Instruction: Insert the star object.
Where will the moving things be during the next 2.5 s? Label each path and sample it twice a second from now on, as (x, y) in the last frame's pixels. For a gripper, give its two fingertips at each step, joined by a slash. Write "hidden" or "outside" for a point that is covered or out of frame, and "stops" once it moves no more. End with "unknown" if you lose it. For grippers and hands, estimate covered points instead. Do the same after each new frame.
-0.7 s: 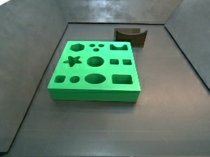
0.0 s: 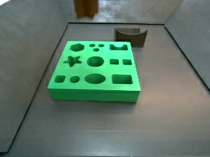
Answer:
brown star-shaped peg: (86, 3) (81, 17) (79, 32) (74, 44) (70, 48) (70, 52)
robot gripper: outside (67, 14)/(93, 20) (68, 33)/(89, 39) (65, 45)/(82, 51) (61, 48)/(78, 54) (62, 51)/(78, 58)

